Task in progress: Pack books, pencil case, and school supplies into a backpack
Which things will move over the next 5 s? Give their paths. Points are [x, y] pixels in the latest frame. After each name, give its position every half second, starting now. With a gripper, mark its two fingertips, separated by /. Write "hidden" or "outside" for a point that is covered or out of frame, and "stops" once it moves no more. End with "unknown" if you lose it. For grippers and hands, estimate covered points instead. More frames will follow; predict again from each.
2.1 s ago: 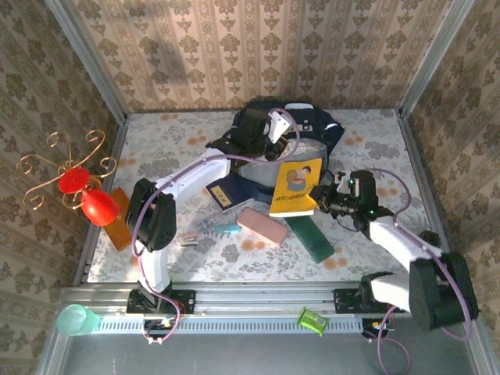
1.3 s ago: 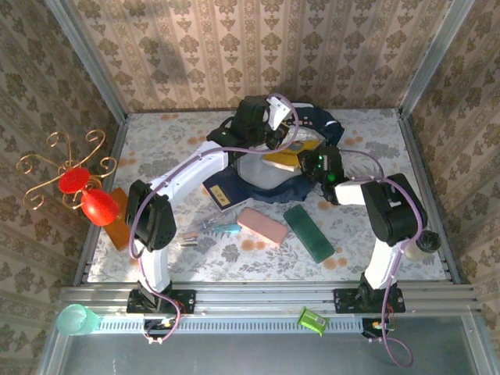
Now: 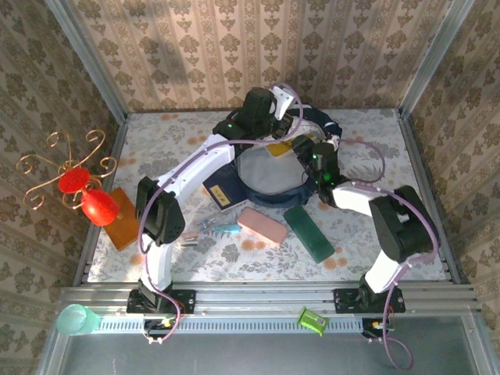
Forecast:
navy book with yellow label: [228, 189] [228, 189] [227, 187] [226, 185] [228, 184] [226, 176] [221, 159] [239, 155] [263, 155] [312, 158] [350, 164]
left gripper: [284, 134]/[280, 136] [280, 154]/[267, 159] [250, 167]/[244, 173] [220, 180]/[220, 186] [218, 182]/[219, 187] [216, 175]/[217, 180] [210, 161]/[210, 165] [221, 159]/[221, 163] [237, 159]/[237, 164] [270, 178]/[266, 182] [296, 190]/[290, 194]
right gripper: [293, 141]/[297, 148] [305, 159]/[303, 168] [272, 165]/[272, 179] [238, 171]/[240, 189] [233, 175]/[234, 193] [238, 170]/[238, 186] [245, 159]/[245, 170] [258, 158]/[259, 165] [273, 159]/[274, 162] [316, 164]/[318, 168] [350, 171]/[352, 176]

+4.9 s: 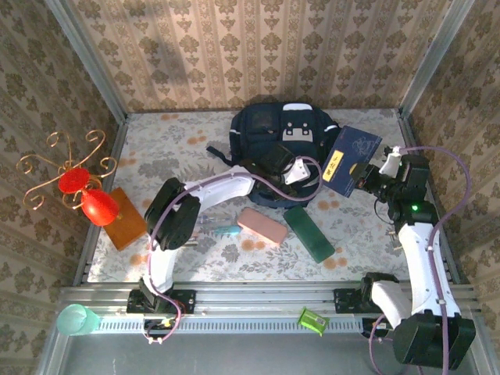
navy book with yellow label: [351, 161] [345, 175] [319, 196] [291, 176] [279, 159] hidden hidden hidden hidden hidden hidden
left gripper: [296, 192]/[290, 197] [294, 181]/[291, 184] [282, 156]/[279, 159] [280, 141]/[277, 143] [280, 140]/[277, 142] [282, 142]/[279, 144] [284, 143]/[281, 145] [285, 144]/[282, 146] [286, 144]/[283, 147] [271, 141]/[268, 145] [250, 137]/[249, 142]
right gripper: [351, 168]/[352, 173] [347, 184]/[348, 188] [326, 202]/[328, 206] [297, 177]/[300, 181] [287, 157]/[289, 162] [292, 152]/[294, 157] [296, 151]/[297, 156] [300, 152]/[301, 158] [303, 153]/[304, 159] [306, 158]/[306, 164] [310, 163]/[308, 170]

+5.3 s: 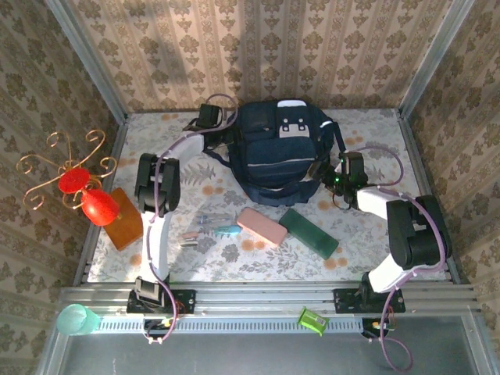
navy backpack: [280, 150] [280, 149] [274, 147] [252, 145] [254, 146] [255, 147] stops
left gripper: [238, 134]/[237, 140] [236, 134]/[236, 140] [231, 140]/[231, 145] [214, 167]/[216, 173] [218, 172]/[220, 177] [222, 177]/[223, 182] [225, 179]/[227, 184] [227, 177]/[229, 181] [229, 174]/[231, 178] [230, 175]/[232, 179] [226, 174]/[228, 178]
right gripper: [312, 166]/[309, 173] [310, 164]/[308, 170] [304, 156]/[303, 162] [285, 126]/[284, 132] [276, 152]/[276, 160] [267, 179]/[268, 189] [258, 194]/[259, 205] [248, 194]/[249, 204] [239, 194]/[239, 203] [242, 196]/[242, 204] [254, 197]/[254, 205]

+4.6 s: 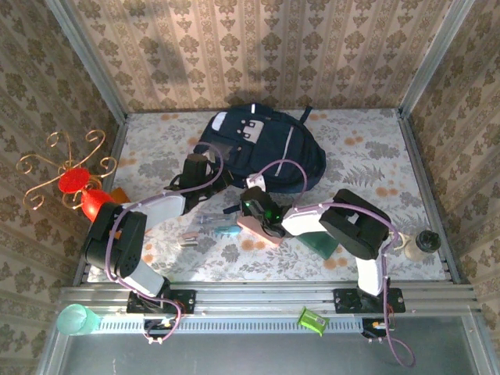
navy backpack: [261, 148] [258, 149] [253, 150] [250, 150] [247, 150] [246, 150] [244, 150] [241, 151] [239, 152] stops
left gripper: [230, 175]/[232, 179] [225, 174]/[227, 178] [219, 175]/[220, 179] [234, 182]/[233, 190] [249, 189]/[245, 198] [255, 194]/[253, 198] [250, 194]/[247, 198] [241, 193]/[239, 198] [240, 194]/[237, 200] [266, 193]/[262, 199] [262, 192]/[259, 197]
right gripper: [243, 196]/[243, 204] [257, 197]/[257, 205] [276, 195]/[276, 204] [269, 193]/[270, 201] [264, 191]/[265, 199] [266, 190]/[267, 197] [275, 187]/[275, 193] [281, 187]/[281, 192] [282, 187]/[282, 193] [277, 189]/[277, 195] [278, 189]/[278, 195]

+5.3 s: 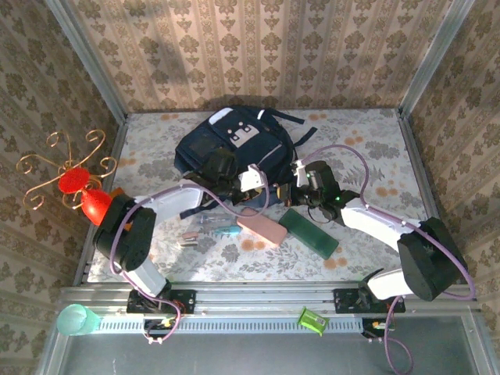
navy backpack: [235, 155] [233, 157] [232, 158] [232, 158] [231, 159] [234, 161] [238, 160] [240, 160] [245, 160] stops
left gripper: [259, 191]/[257, 195] [251, 193]/[247, 198] [261, 191]/[255, 199] [269, 189]/[264, 195] [258, 188]/[255, 192] [245, 188]/[243, 192] [237, 186]/[235, 190] [237, 183]/[234, 187] stops
right gripper: [278, 189]/[278, 195] [283, 185]/[283, 191] [281, 185]/[281, 191] [283, 184]/[283, 190] [285, 179]/[285, 186] [293, 170]/[293, 179] [297, 161]/[296, 170] [302, 157]/[300, 166] [314, 158]/[311, 167] [308, 155]/[308, 162] [297, 145]/[297, 151]

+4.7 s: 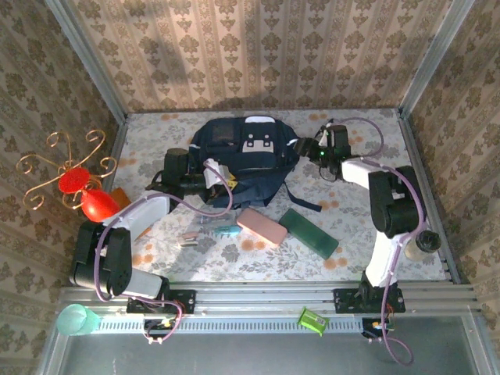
navy backpack: [246, 159] [247, 160] [270, 153] [270, 155] [270, 156] stops
left gripper: [237, 180]/[234, 185] [235, 181]/[233, 186] [230, 167]/[227, 171] [227, 170]/[224, 176] [224, 173]/[220, 180] [226, 178]/[222, 187] [239, 190]/[236, 197] [244, 192]/[240, 200] [277, 187]/[270, 197] [293, 190]/[288, 197] [295, 190]/[290, 195]
right gripper: [296, 144]/[296, 150] [298, 147]/[298, 152] [315, 159]/[314, 165] [306, 167]/[305, 174] [298, 175]/[297, 183] [286, 183]/[286, 192] [277, 191]/[277, 198] [287, 185]/[286, 193] [311, 177]/[309, 184] [309, 183]/[308, 189] [308, 182]/[308, 188]

